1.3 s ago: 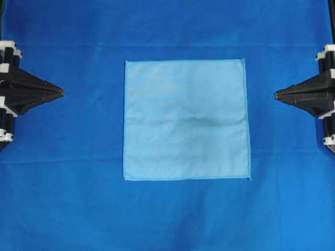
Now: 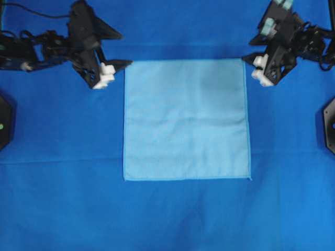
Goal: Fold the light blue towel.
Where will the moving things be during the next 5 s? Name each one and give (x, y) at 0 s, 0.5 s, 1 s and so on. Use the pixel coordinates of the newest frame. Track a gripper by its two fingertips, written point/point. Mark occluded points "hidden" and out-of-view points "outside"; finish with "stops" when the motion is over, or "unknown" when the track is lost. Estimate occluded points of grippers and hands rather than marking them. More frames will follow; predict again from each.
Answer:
light blue towel: (186, 120) (186, 118) (186, 116) (186, 113) (186, 120) (186, 137) (187, 143) stops
robot's left gripper: (124, 34)/(135, 64) (130, 41)/(141, 68) (136, 61)/(136, 65) (136, 55)/(137, 59) (136, 66)/(137, 70) (136, 128)/(135, 133) (139, 164)/(138, 168) (143, 157)/(138, 176) (147, 137)/(142, 163) (143, 106)/(141, 131) (139, 105)/(138, 128)
robot's right gripper: (237, 63)/(251, 38) (231, 67)/(244, 44) (235, 61)/(238, 53) (237, 54)/(241, 46) (238, 67)/(241, 58) (236, 120)/(238, 111) (240, 153)/(241, 143) (238, 161)/(239, 144) (236, 151)/(240, 123) (238, 123)/(246, 97) (233, 124)/(241, 100)

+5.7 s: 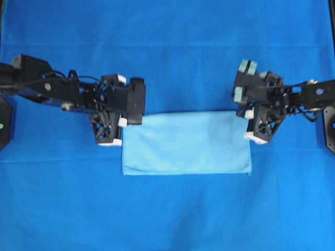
light blue towel: (187, 143) (193, 126) (199, 109) (205, 100) (212, 95) (218, 90) (221, 94) (206, 96) (199, 96) (192, 99) (186, 101)
robot's left gripper: (133, 116)/(133, 120) (140, 106)/(140, 111) (142, 99)/(142, 104) (169, 133)/(167, 139) (199, 142)/(197, 148) (217, 144)/(216, 150) (241, 150)/(240, 155) (198, 149)/(197, 154) (185, 149)/(184, 154) (180, 141)/(174, 175) (152, 126)/(147, 159)
robot's right gripper: (237, 117)/(239, 109) (252, 98)/(256, 88) (258, 89)/(262, 79) (237, 37)/(243, 27) (191, 12)/(196, 2) (205, 16)/(210, 6) (233, 22)/(239, 13) (191, 29)/(195, 20) (181, 31)/(185, 22) (180, 38)/(193, 11) (198, 29)/outside

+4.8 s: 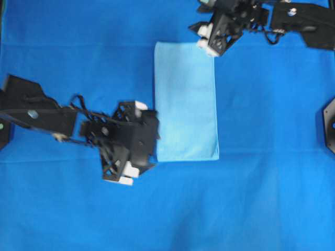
light blue towel: (186, 101) (186, 101) (186, 101) (186, 101) (186, 101) (186, 101) (187, 100) (186, 93) (186, 89) (186, 99) (187, 108)
robot's left gripper: (164, 137)/(158, 170) (136, 95)/(135, 129) (111, 75)/(113, 108) (113, 74)/(114, 107) (144, 38)/(152, 68) (154, 28)/(164, 52) (157, 37)/(163, 52) (163, 40)/(164, 43) (163, 21)/(164, 26) (167, 41)/(167, 46) (161, 110)/(161, 114)
robot's right gripper: (185, 31)/(200, 3) (221, 46)/(236, 16) (245, 76)/(255, 46) (244, 74)/(255, 44) (223, 49)/(239, 22) (205, 51)/(219, 27) (203, 50)/(213, 34) (209, 46)/(214, 38) (213, 29)/(219, 20) (215, 45)/(221, 36) (218, 98)/(222, 88)

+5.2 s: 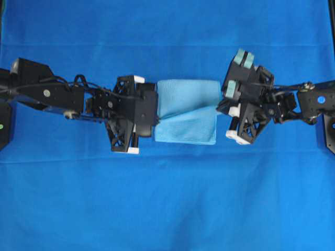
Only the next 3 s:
robot's left gripper: (160, 122)/(159, 127) (159, 130)/(158, 134) (163, 120)/(160, 144) (154, 114)/(150, 138) (109, 101)/(105, 129) (61, 94)/(58, 122) (53, 93)/(50, 119)
robot's right gripper: (217, 111)/(221, 101) (211, 127)/(215, 117) (205, 137)/(215, 110) (208, 143)/(216, 112) (248, 114)/(257, 80) (285, 109)/(291, 75) (283, 109)/(289, 78)

